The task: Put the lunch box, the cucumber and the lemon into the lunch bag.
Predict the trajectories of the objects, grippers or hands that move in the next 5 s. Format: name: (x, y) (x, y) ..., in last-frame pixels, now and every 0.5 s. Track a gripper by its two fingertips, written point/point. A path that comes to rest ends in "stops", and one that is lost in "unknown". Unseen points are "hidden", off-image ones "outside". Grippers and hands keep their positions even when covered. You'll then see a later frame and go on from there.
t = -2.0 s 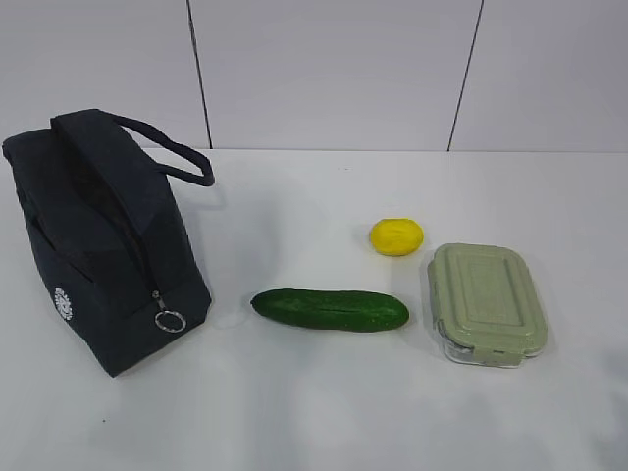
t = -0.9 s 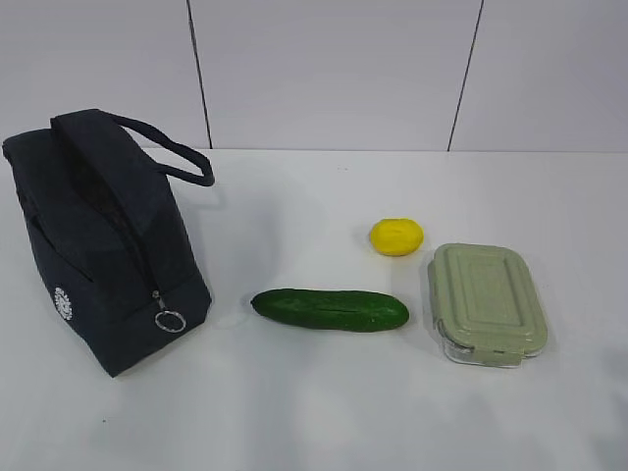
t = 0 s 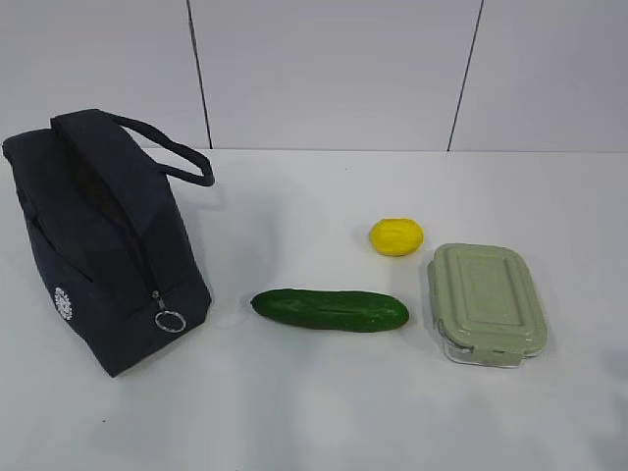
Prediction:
robot's right gripper: outside outside outside outside outside outside (608, 232)/outside (590, 258)/(614, 280) (565, 263)/(586, 289) (537, 271)/(556, 297) (514, 279)/(533, 304)

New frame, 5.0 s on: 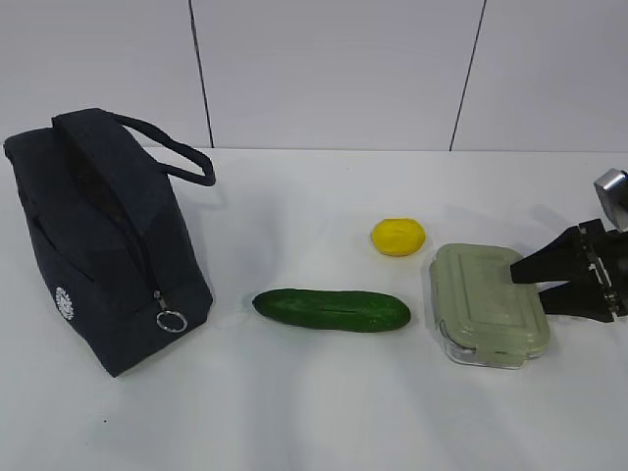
lunch box with green lid: (489, 304) (489, 304) (489, 304) (489, 304) (488, 304) (485, 304) (485, 303) (484, 300) (484, 297) (490, 298) (496, 281)
robot's right gripper: (514, 279)/(533, 304) (513, 276)/(531, 302) (504, 288)/(522, 315) (502, 288)/(520, 315) (503, 287)/(518, 310) (504, 288)/(517, 308) (504, 288)/(517, 308) (504, 285)/(516, 305) (503, 283)/(516, 305) (507, 285)/(521, 305) (515, 264)/(529, 285)

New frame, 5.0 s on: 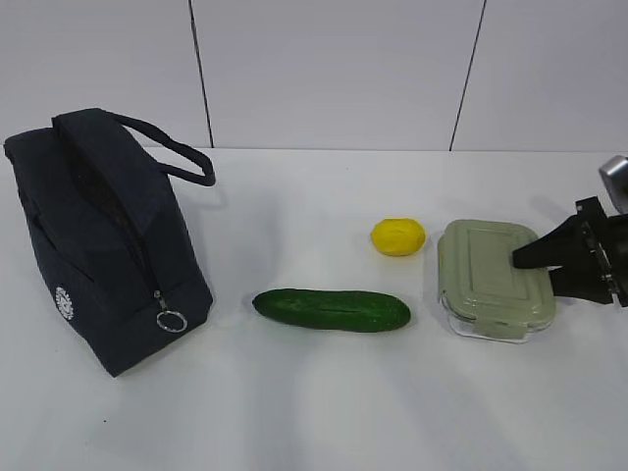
lunch box with green lid: (496, 281) (481, 262) (472, 254) (472, 249) (472, 243) (471, 235) (471, 235) (471, 235) (471, 234) (473, 232) (434, 226)
robot's left gripper: outside outside outside outside outside outside/(3, 153) (27, 195)/(43, 168) (39, 204)/(54, 176) (53, 197)/(60, 184) (67, 193)/(67, 192) (62, 177)/(63, 177)
robot's right gripper: (515, 264)/(529, 285) (505, 243)/(520, 265) (489, 237)/(504, 258) (490, 231)/(504, 252) (491, 225)/(505, 246) (490, 217)/(504, 240) (490, 217)/(504, 240) (490, 217)/(504, 240) (490, 217)/(504, 239) (491, 215)/(505, 238) (452, 212)/(467, 233)

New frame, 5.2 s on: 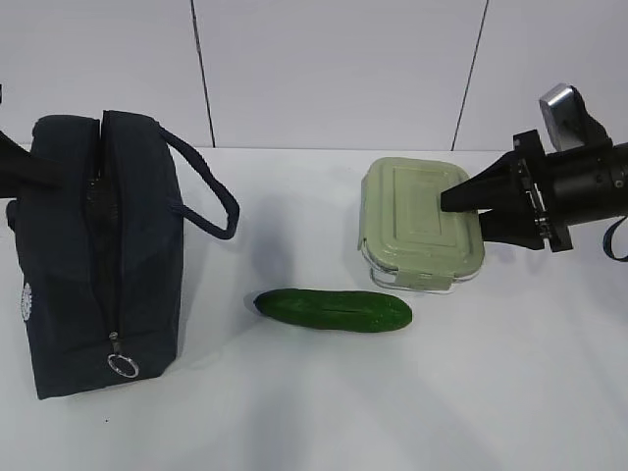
dark navy lunch bag: (103, 252) (114, 278) (109, 266) (105, 254) (115, 247) (130, 241) (142, 235) (144, 234) (142, 235) (129, 240) (110, 245)
lunch box with green lid: (421, 225) (399, 194) (354, 169) (309, 143) (283, 129) (251, 123) (218, 117) (210, 112) (195, 130) (193, 169) (209, 213)
robot's left gripper: (65, 183)/(65, 183) (72, 213)/(72, 213) (57, 157)/(58, 157) (87, 171)/(88, 170) (111, 171)/(111, 170) (115, 164)/(116, 164) (128, 159)/(128, 159) (130, 156)/(131, 156) stops
robot's right gripper: (441, 208)/(455, 230) (420, 177)/(434, 201) (370, 138)/(384, 162) (332, 119)/(348, 146) (318, 108)/(333, 139) (280, 100)/(296, 135) (253, 93)/(269, 130) (253, 85)/(269, 123) (218, 121)/(236, 155) (223, 150)/(242, 177) (233, 196)/(253, 217)

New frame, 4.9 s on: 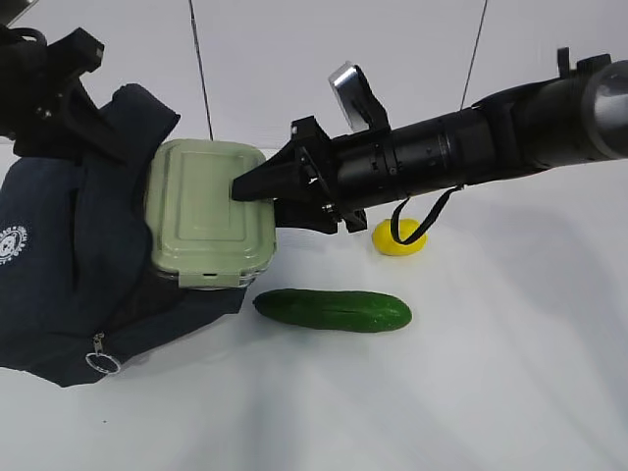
dark navy lunch bag: (110, 245) (123, 245) (142, 239) (128, 229) (132, 238) (139, 248) (143, 235) (169, 229) (213, 250) (180, 263) (136, 265)
lunch box with green lid: (208, 213) (210, 213) (191, 210) (173, 203) (180, 224) (192, 256) (190, 251) (201, 257) (226, 288) (190, 303) (143, 309)
green cucumber: (332, 310) (332, 310) (332, 310) (332, 310) (332, 310) (332, 310) (332, 310) (332, 310) (336, 311) (345, 319) (350, 326)
robot's left gripper: (133, 160)/(134, 159) (161, 162)/(161, 162) (180, 156)/(180, 155) (190, 150)/(191, 150) (200, 150)/(200, 150) (206, 155)/(206, 154) (214, 144)/(215, 143) (214, 135)/(215, 135) (206, 147)/(207, 146) (139, 167)/(140, 167) (108, 174)/(108, 173)
robot's right gripper: (232, 195)/(252, 216) (235, 194)/(256, 215) (202, 199)/(224, 219) (171, 158)/(194, 176) (175, 196)/(197, 204) (169, 206)/(187, 204) (162, 188)/(181, 189) (162, 177)/(184, 181) (165, 185)/(194, 194) (156, 184)/(183, 193) (243, 199)/(265, 182)

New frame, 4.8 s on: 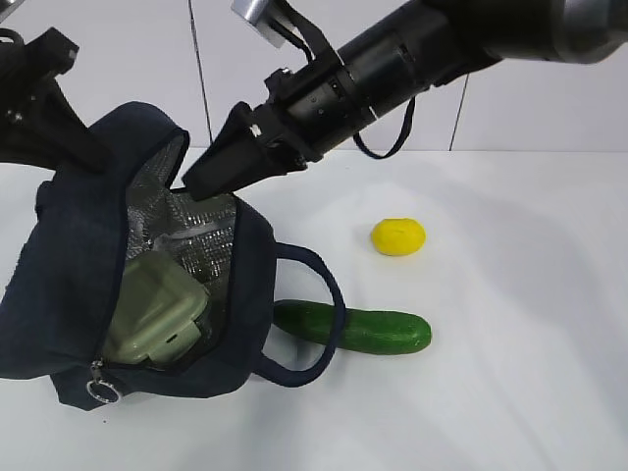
dark navy lunch bag: (139, 263) (122, 267) (96, 268) (102, 265) (98, 265) (98, 265) (98, 265) (98, 265) (98, 265) (98, 263) (97, 257)
lunch box with green lid: (145, 308) (124, 312) (88, 316) (103, 309) (93, 309) (93, 309) (93, 309) (93, 309) (93, 309) (93, 308) (92, 303)
green cucumber: (350, 328) (350, 324) (351, 321) (351, 321) (351, 321) (351, 320) (351, 319) (349, 318) (347, 318) (337, 297) (294, 215)
robot's left gripper: (113, 167)/(114, 167) (83, 169)/(83, 169) (33, 162)/(34, 162) stops
robot's right gripper: (189, 193)/(213, 187) (308, 183)/(327, 157) (349, 182)/(366, 151) (390, 272)/(397, 236) (376, 299)/(382, 265) (372, 334)/(378, 301) (365, 342)/(371, 310) (357, 338)/(364, 306) (357, 345)/(364, 316) (355, 330)/(361, 309) (314, 246)/(335, 234)

